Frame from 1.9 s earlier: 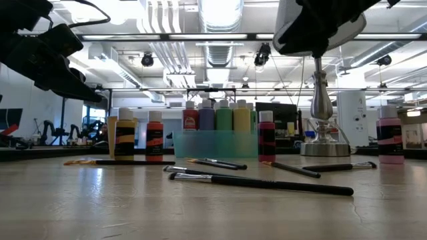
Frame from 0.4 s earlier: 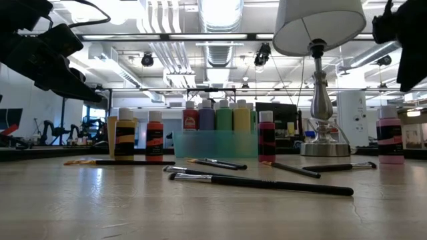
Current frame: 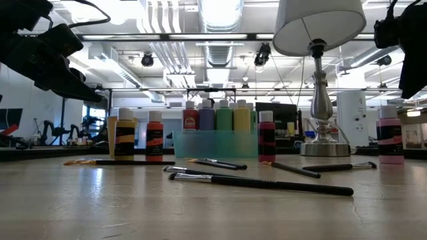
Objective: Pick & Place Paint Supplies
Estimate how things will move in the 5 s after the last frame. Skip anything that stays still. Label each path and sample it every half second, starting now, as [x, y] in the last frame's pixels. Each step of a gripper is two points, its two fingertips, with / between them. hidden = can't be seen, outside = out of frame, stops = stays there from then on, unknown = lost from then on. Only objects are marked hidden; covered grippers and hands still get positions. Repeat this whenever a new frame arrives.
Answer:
pink paint bottle: [390, 135] [390, 135] [390, 135] [390, 135] [390, 135] [362, 111] [310, 88] [271, 89] [255, 112] [254, 130] [255, 137]
robot's right gripper: [404, 90]/[406, 98] [392, 100]/[395, 106] [384, 115]/[388, 120] [379, 115]/[382, 118] [382, 116]/[384, 118] [355, 90]/[357, 93] [306, 44]/[308, 47] [265, 73]/[268, 75] [251, 101]/[254, 101] [251, 114]/[254, 114] [252, 125]/[255, 125]

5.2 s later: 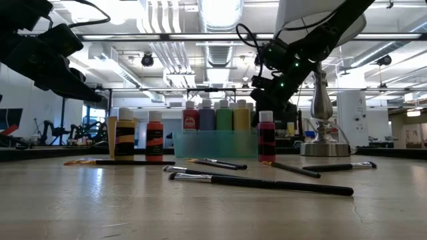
robot's right gripper: [252, 125]/[255, 125] [251, 127]/[254, 127] [250, 127]/[256, 127] [259, 107]/[265, 108] [264, 74]/[266, 80] [266, 68]/[267, 77] [267, 94]/[268, 99] [264, 105]/[267, 109] [262, 112]/[267, 116] stops

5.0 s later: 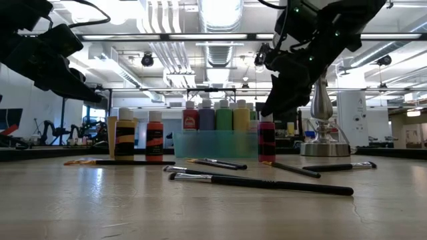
crimson paint bottle: [266, 137] [266, 137] [266, 137] [266, 137] [267, 137] [264, 133] [250, 114] [244, 102] [242, 112] [240, 132] [240, 138]
robot's right gripper: [261, 115]/[266, 119] [261, 117]/[266, 121] [260, 116]/[266, 120] [261, 117]/[265, 120] [262, 117]/[264, 119] [262, 118]/[264, 119] [249, 100]/[252, 102] [239, 81]/[242, 84] [237, 96]/[241, 98] [234, 121]/[239, 122] [235, 126]/[240, 126]

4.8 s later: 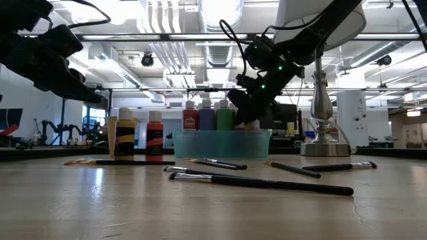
robot's right gripper: [235, 125]/[240, 125] [236, 126]/[241, 126] [234, 124]/[242, 123] [247, 102]/[252, 102] [260, 114]/[261, 114] [257, 119]/[257, 119] [251, 117]/[251, 117] [249, 117]/[249, 117] [250, 107]/[250, 107] [225, 98]/[225, 98] [225, 125]/[225, 125]

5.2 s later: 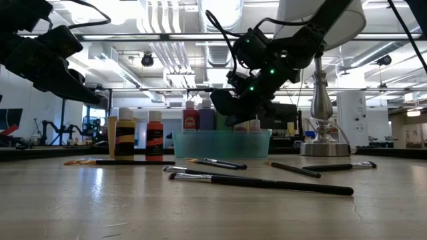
robot's right gripper: [226, 125]/[226, 125] [231, 127]/[231, 127] [234, 127]/[234, 127] [238, 126]/[238, 126] [238, 127]/[238, 127] [214, 102]/[214, 102] [251, 48]/[251, 48] [323, 40]/[323, 40] outside outside outside

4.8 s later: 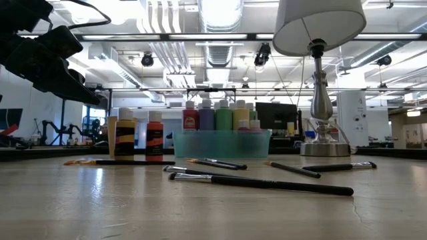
small purple paint bottle: hidden hidden hidden hidden hidden hidden [299, 87] [235, 94] [226, 111] [229, 125] [230, 133]
robot's right gripper: outside outside outside outside outside outside [286, 63]/[290, 66] [232, 75]/[238, 77] [223, 105]/[229, 104] [228, 114]/[234, 113] [230, 126]/[235, 124]

